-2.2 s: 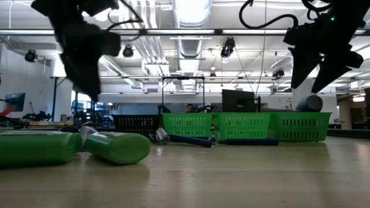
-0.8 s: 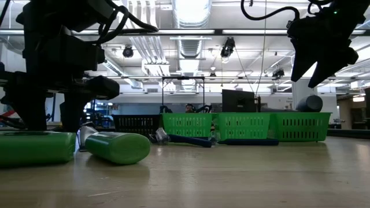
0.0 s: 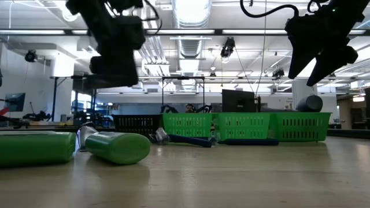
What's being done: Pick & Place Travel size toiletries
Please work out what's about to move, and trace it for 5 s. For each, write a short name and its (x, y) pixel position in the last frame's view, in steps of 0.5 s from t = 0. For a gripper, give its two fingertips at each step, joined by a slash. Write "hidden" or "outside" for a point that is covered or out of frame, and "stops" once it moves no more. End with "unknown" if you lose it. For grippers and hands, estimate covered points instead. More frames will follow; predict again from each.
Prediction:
dark toiletry tube: (109, 81) (145, 91) (142, 110) (140, 122) hidden hidden hidden hidden hidden hidden hidden
gray toiletry tube: (88, 138) (88, 138) (88, 138) (88, 138) (88, 138) (88, 138) (88, 138) (94, 126) (101, 112) hidden hidden
robot's left gripper: (132, 85)/(137, 79) (149, 92)/(156, 87) (143, 111)/(153, 108) (137, 102)/(148, 98) (103, 86)/(83, 85) (104, 114)/(79, 116) (101, 126)/(69, 131) (91, 143)/(63, 147) (98, 124)/(83, 125) (114, 104)/(120, 103) (135, 107)/(144, 103)

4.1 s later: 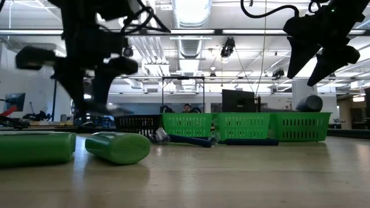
green travel bottle: (37, 143) (37, 143) (37, 143) (37, 143) (37, 143) (37, 143) (39, 143) (44, 139) (102, 102) (157, 68) hidden
robot's left gripper: (101, 111)/(87, 112) (126, 103)/(134, 100) (133, 109)/(143, 105) (130, 110)/(146, 104) (70, 97)/(60, 86) (24, 112)/(9, 101) (11, 142)/outside (8, 152)/outside (81, 104)/(82, 98) (174, 86)/(184, 75) (176, 104)/(191, 91)

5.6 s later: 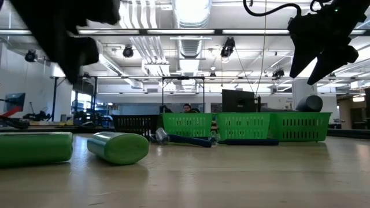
green travel bottle: (35, 149) (35, 149) (35, 149) (40, 144) (139, 78) hidden hidden hidden hidden hidden hidden
green travel bottle: (118, 147) (118, 147) (118, 147) (118, 147) (115, 147) (114, 147) (114, 147) (114, 147) (114, 147) (104, 146) (170, 83)
robot's left gripper: (73, 82)/(55, 61) (28, 113)/(0, 95) (25, 143)/outside (27, 157)/(6, 163) (140, 73)/(148, 65) (182, 96)/(195, 85) (135, 78)/(149, 61) (105, 111)/(136, 98) (118, 127)/(151, 124) (108, 149)/(129, 152) (169, 90)/(182, 86)
robot's right gripper: (291, 78)/(309, 85) (292, 78)/(309, 85) (295, 80)/(311, 86) (298, 81)/(313, 86) (300, 82)/(314, 86) (298, 82)/(316, 86) (299, 82)/(316, 86) (303, 83)/(316, 86) (307, 85)/(319, 87) (309, 86)/(320, 87) (304, 75)/(317, 80)

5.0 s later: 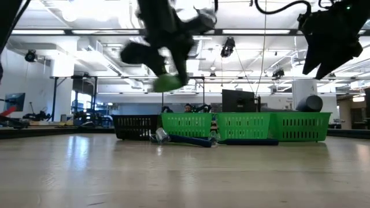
blue disposable razor: (243, 141) (243, 141) (243, 141) (243, 141) (243, 141) (243, 141) (242, 141) (241, 141) (225, 109) (205, 69) (186, 29)
robot's left gripper: (169, 90)/(182, 86) (185, 98)/(200, 92) (167, 64)/(173, 55) (118, 82)/(120, 73) (111, 63)/(109, 49) (107, 63)/(104, 50) (109, 62)/(108, 49) (115, 60)/(115, 47) (124, 46)/(119, 35) (160, 22)/(154, 38) (184, 19)/(180, 32)
robot's right gripper: (304, 75)/(317, 80) (301, 69)/(318, 76) (301, 67)/(305, 75) (302, 65)/(286, 90) (263, 122)/(254, 123) (261, 138)/(257, 137) (264, 147)/(261, 146) (261, 147)/(260, 147) (251, 82)/(252, 84) (209, 28)/(210, 31) (193, 18)/(194, 20)

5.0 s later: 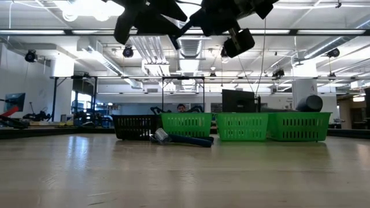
blue disposable razor: (186, 29) (186, 29) (186, 28) (183, 37) (181, 46) hidden hidden hidden hidden hidden hidden
robot's left gripper: (184, 19)/(180, 32) (185, 27)/(183, 32) (186, 30)/(183, 39) (190, 39)/(189, 42) (182, 53)/(181, 54) (211, 62)/(212, 61) (241, 92)/(242, 90) (233, 104)/(244, 92) (182, 83)/(176, 77) (190, 100)/(175, 102) (202, 127)/(193, 131)
robot's right gripper: (193, 18)/(194, 20) (193, 17)/(194, 19) (193, 16)/(194, 19) (190, 17)/(193, 22) (214, 23)/(226, 41) (265, 24)/(281, 39) (275, 28)/(288, 41) (276, 27)/(289, 42) (276, 32)/(288, 45) (271, 47)/(285, 60) (272, 49)/(285, 60)

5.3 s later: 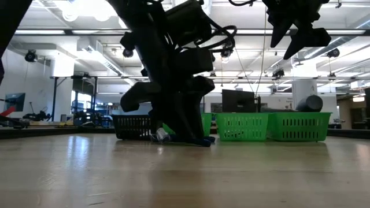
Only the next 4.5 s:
blue disposable razor: (183, 139) (183, 139) (180, 139) (202, 109) (223, 80) (229, 101) hidden hidden hidden hidden
robot's left gripper: (199, 135)/(190, 139) (193, 139)/(183, 143) (186, 141)/(183, 143) (213, 65)/(213, 64) (229, 63)/(230, 60) (230, 103)/(233, 99) (229, 76)/(236, 62) (174, 106)/(184, 102) (162, 105)/(174, 100) (97, 63)/(96, 53)
robot's right gripper: (272, 48)/(285, 59) (272, 47)/(285, 60) (273, 49)/(285, 59) (272, 48)/(285, 60) (277, 33)/(289, 45) (279, 41)/(294, 55) (279, 40)/(295, 55) (280, 41)/(294, 55) (284, 38)/(290, 57) (249, 57)/(240, 71)

